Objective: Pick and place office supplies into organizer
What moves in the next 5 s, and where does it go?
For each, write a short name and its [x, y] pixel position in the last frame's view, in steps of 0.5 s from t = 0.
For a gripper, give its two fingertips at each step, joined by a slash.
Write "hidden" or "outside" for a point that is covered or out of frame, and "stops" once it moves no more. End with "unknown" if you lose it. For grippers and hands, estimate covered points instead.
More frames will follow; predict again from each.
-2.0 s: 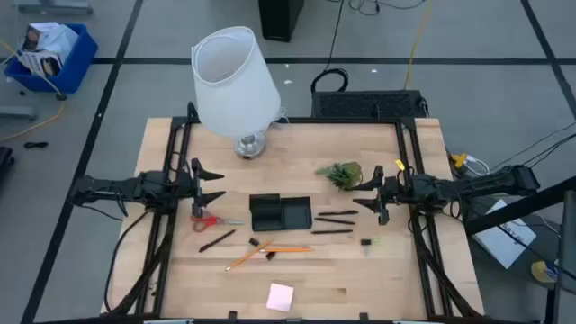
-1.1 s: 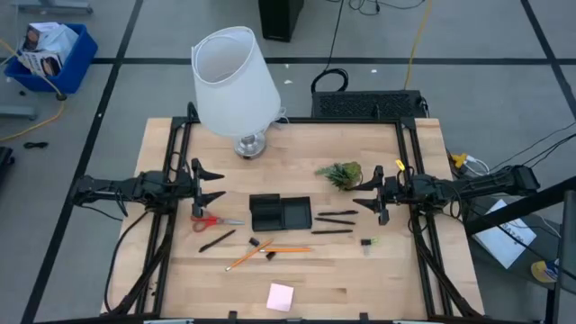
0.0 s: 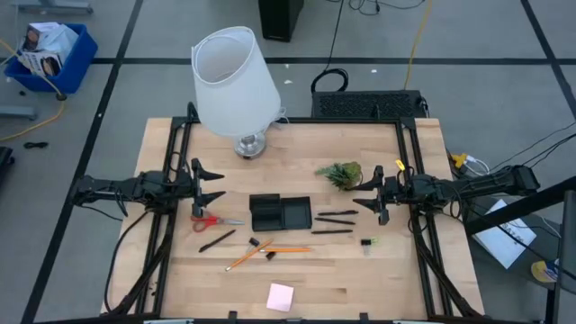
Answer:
robot's right gripper: [353, 201]/[352, 191] [356, 193]/[355, 184] [354, 211]/[350, 201] [311, 251]/[308, 239] [274, 258]/[273, 246] [270, 249]/[270, 240] [270, 248]/[270, 240] [284, 247]/[284, 240] [315, 235]/[316, 230] [340, 236]/[344, 233] [351, 249]/[355, 248]

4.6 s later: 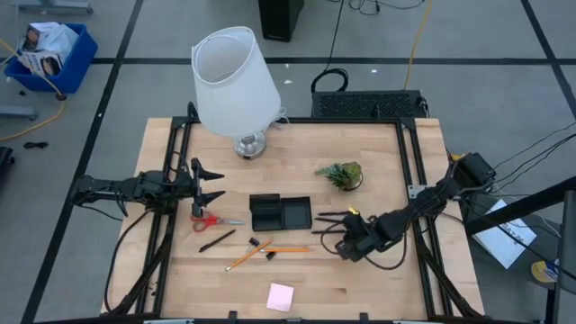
robot's right gripper: [345, 241]/[349, 238] [350, 247]/[354, 246] [354, 242]/[359, 241] [360, 240]/[361, 239] [365, 231]/[372, 228] [360, 237]/[378, 232] [356, 244]/[372, 240] [364, 246]/[381, 241] [360, 242]/[376, 238] stops

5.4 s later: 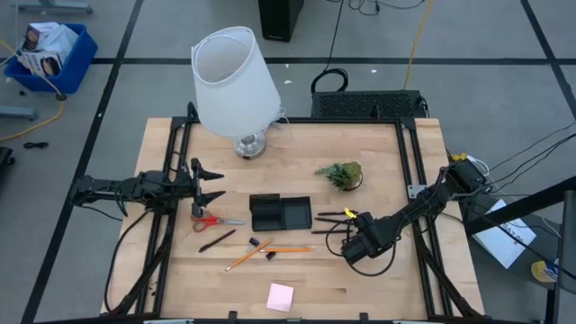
black binder clip: hidden hidden [311, 234] [295, 232] [275, 229] [271, 218] [270, 218] [268, 220] stops
robot's right gripper: [362, 242]/[370, 239] [353, 237]/[362, 235] [321, 237]/[328, 233] [292, 232]/[296, 227] [271, 230]/[274, 222] [266, 222]/[269, 212] [267, 219]/[269, 210] [266, 220]/[270, 206] [267, 238]/[269, 224] [292, 253]/[293, 239] [337, 260]/[338, 248]

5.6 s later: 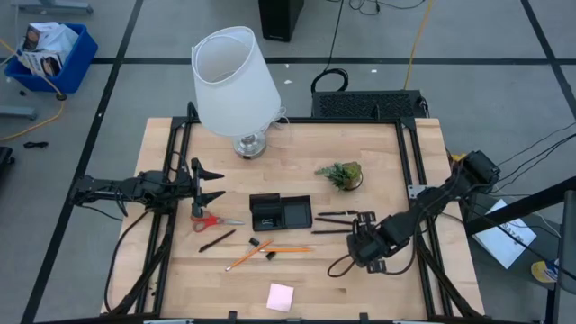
green paper clip: hidden hidden hidden hidden hidden [310, 241] [289, 230] [273, 228] [269, 221] stops
robot's right gripper: [364, 249]/[362, 238] [363, 242]/[361, 232] [368, 238]/[367, 229] [365, 237]/[364, 235] [339, 245]/[339, 243] [309, 240]/[309, 238] [286, 234]/[286, 232] [273, 227]/[273, 225] [270, 225]/[270, 223] [267, 224]/[267, 222] [270, 232]/[270, 230]

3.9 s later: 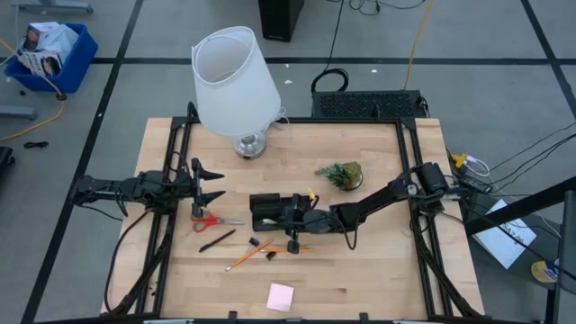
orange pencil: [286, 250] [286, 250] [286, 250] [286, 250] [286, 250] [286, 250] [286, 250] [284, 247] [273, 233] [263, 218] [260, 208]
robot's right gripper: [271, 223]/[271, 221] [267, 224]/[267, 222] [267, 231]/[267, 229] [280, 247]/[280, 244] [278, 258]/[277, 249] [280, 256]/[280, 249] [280, 252]/[280, 247] [278, 250]/[278, 249] [266, 245]/[266, 244] [255, 216]/[255, 215] [254, 191]/[254, 190]

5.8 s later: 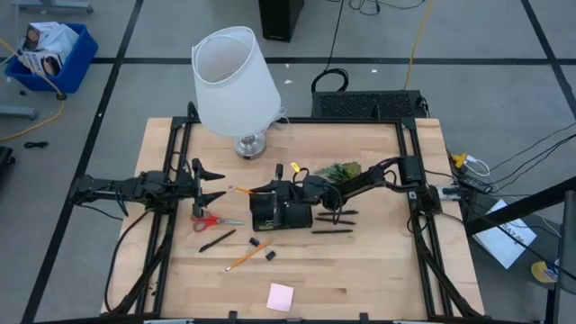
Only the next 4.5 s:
robot's right gripper: [249, 191]/[249, 190] [249, 192]/[250, 188] [252, 201]/[252, 199] [280, 233]/[280, 232] [309, 241]/[308, 237] [324, 241]/[324, 233] [318, 235]/[318, 227] [314, 236]/[314, 229] stops

